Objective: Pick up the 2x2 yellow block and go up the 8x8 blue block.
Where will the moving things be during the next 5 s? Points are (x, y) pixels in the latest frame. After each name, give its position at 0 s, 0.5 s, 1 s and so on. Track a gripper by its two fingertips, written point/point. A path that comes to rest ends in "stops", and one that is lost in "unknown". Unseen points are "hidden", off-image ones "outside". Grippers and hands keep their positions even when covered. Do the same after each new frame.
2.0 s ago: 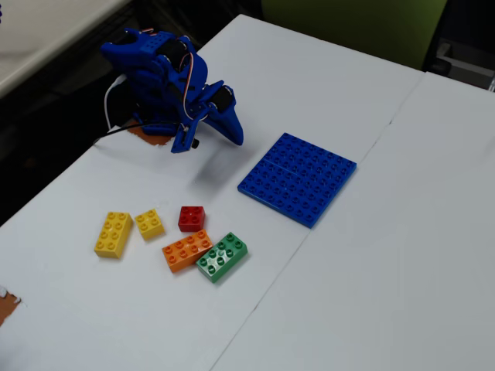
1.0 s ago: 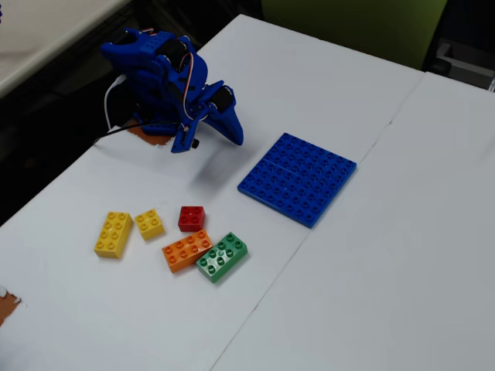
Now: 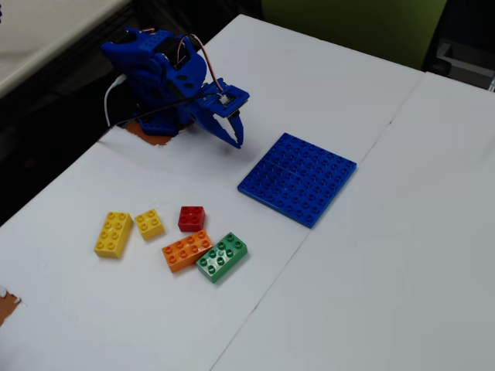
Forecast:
yellow 2x2 block: (149, 224) (149, 224) (149, 224) (149, 224) (149, 224) (149, 224) (149, 224) (149, 224) (158, 202) (173, 164) (187, 126)
blue gripper: (239, 148)/(241, 145) (216, 146)/(226, 137) (185, 161)/(206, 147) (157, 193)/(188, 174) (149, 189)/(183, 168) (134, 197)/(167, 176) (128, 219)/(161, 198) (134, 230)/(163, 213) (146, 210)/(172, 194) (161, 171)/(186, 156) (177, 133)/(200, 118)

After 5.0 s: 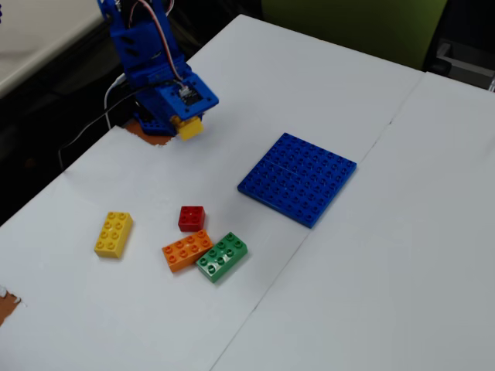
yellow 2x2 block: (187, 126) (247, 87) (283, 104) (293, 126) (295, 127) stops
blue gripper: (177, 133)/(200, 118) (237, 98)/(256, 75) (274, 116)/(290, 92) (284, 138)/(299, 115) (287, 139)/(301, 117) stops

